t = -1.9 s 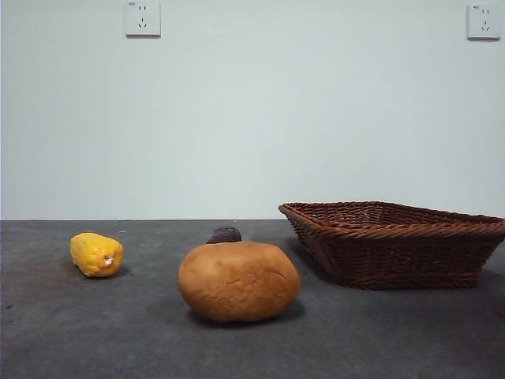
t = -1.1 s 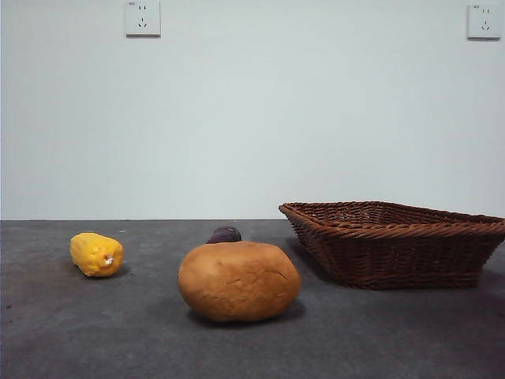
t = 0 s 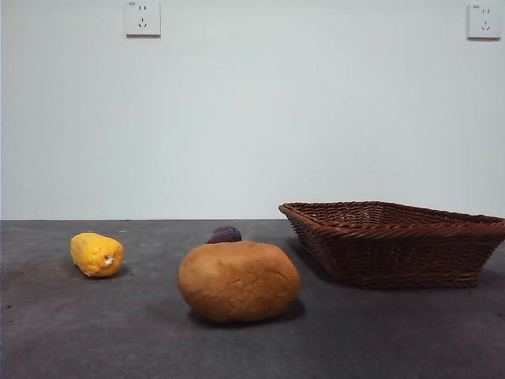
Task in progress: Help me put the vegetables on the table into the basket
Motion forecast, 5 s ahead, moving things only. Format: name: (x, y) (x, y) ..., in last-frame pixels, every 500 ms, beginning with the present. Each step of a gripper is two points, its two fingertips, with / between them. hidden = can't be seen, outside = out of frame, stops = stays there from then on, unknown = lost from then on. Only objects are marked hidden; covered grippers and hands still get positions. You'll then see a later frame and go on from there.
brown wicker basket: (396, 243) (396, 243) (396, 243) (396, 243) (393, 243) (404, 208) (419, 102) (422, 70) (421, 69) (451, 88) (441, 148)
bumpy yellow vegetable: (96, 254) (96, 254) (96, 254) (96, 254) (96, 254) (96, 254) (96, 254) (96, 254) (87, 257) (194, 134) (317, 96)
left gripper: outside (8, 133)/(15, 129) (16, 215)/(25, 208) (21, 233)/(30, 226) (23, 229)/(32, 222) (34, 179)/(61, 166) (24, 250)/(104, 225) (51, 267)/(130, 245) (71, 252)/(110, 253) (176, 133)/(210, 121) (296, 100)/(341, 84)
right gripper: outside outside (449, 163)/(503, 178) (410, 195)/(468, 209) (423, 221)/(440, 224) (436, 187)/(444, 186) (464, 79)/(472, 79) (481, 46)/(490, 46) (481, 45)/(489, 45) outside (496, 129)/(500, 128)

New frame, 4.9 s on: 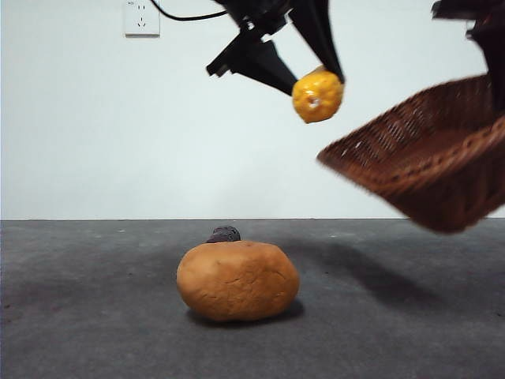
brown wicker basket: (446, 150) (404, 136) (403, 154) (451, 166) (461, 165) (460, 163) (460, 163) (457, 160) (438, 152) (416, 138) (421, 144)
bumpy yellow vegetable: (317, 96) hidden (325, 163) (385, 170) (399, 168) (399, 165) (399, 165) (392, 160) (387, 156) hidden hidden
large brown potato: (238, 281) (238, 281) (238, 281) (238, 281) (238, 281) (238, 281) (230, 254) (297, 115) (397, 30) (407, 88) (413, 132)
left gripper: (299, 96)/(342, 82) (276, 123)/(331, 101) (229, 64)/(289, 25) (211, 61)/(261, 11) (217, 172)/(258, 154) (222, 269)/(257, 280) (213, 265)/(244, 280) (204, 229)/(232, 241) outside (391, 97)/(464, 77) (311, 87)/(388, 70)
right gripper: (502, 130)/(503, 129) (454, 121)/(462, 119) (448, 128)/(458, 126) (495, 139)/(496, 137) (503, 139)/(503, 137) (503, 137)/(503, 136) (503, 137)/(503, 136) (503, 135)/(503, 133) (488, 131)/(493, 130) (467, 121)/(476, 120) (472, 123)/(481, 122)

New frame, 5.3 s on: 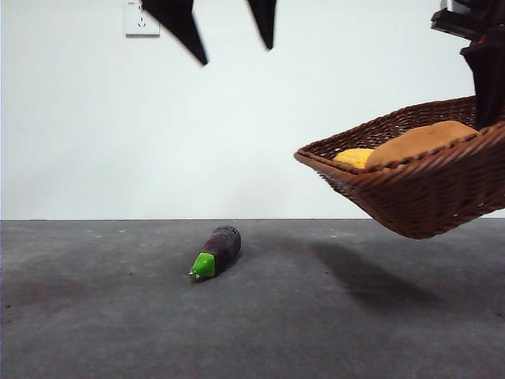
brown wicker basket: (436, 163) (451, 166) (451, 166) (452, 167) (452, 167) (428, 144) (391, 117) (384, 123) (405, 177) (409, 231) (406, 236)
bumpy yellow vegetable: (361, 165) (384, 169) (384, 169) (387, 171) (387, 171) (372, 158) hidden hidden (332, 174) (341, 225) (342, 230)
large brown potato: (426, 156) (446, 158) (447, 157) (451, 156) (451, 156) (416, 134) (387, 113) hidden (377, 172) (379, 232) (376, 233)
purple eggplant with green stem: (216, 253) (216, 253) (216, 253) (208, 253) (202, 205) (282, 55) (323, 42) hidden hidden (389, 208) (387, 218)
left gripper: (205, 64)/(270, 49) (203, 211)/(262, 201) (192, 242)/(252, 239) (206, 238)/(229, 241) (202, 192)/(223, 193) (268, 48)/(297, 34) (309, 43)/(348, 13) (292, 44)/(343, 2) (273, 28)/(320, 0) outside outside
right gripper: (484, 137)/(494, 135) (503, 136)/(503, 134) (503, 136)/(503, 134) (503, 135)/(503, 133) (503, 135)/(503, 133) (481, 124)/(489, 122) (442, 106)/(452, 105) (434, 107)/(444, 105) (442, 152)/(451, 151) (440, 212)/(449, 212) (441, 221)/(450, 221)

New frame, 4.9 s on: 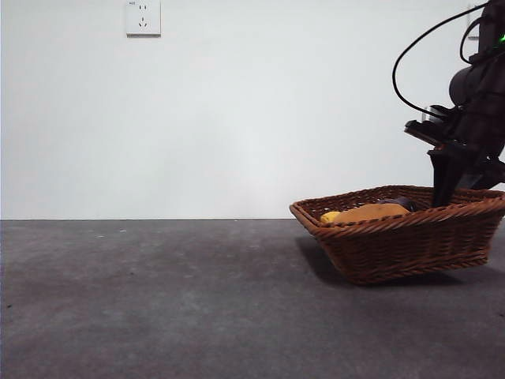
brown wicker basket: (402, 233) (407, 242) stops
purple eggplant with green stem: (385, 214) (389, 226) stops
right gripper: (436, 217)/(445, 217) (436, 227)/(480, 232) outside outside outside outside outside outside (486, 19)/(503, 32) stops

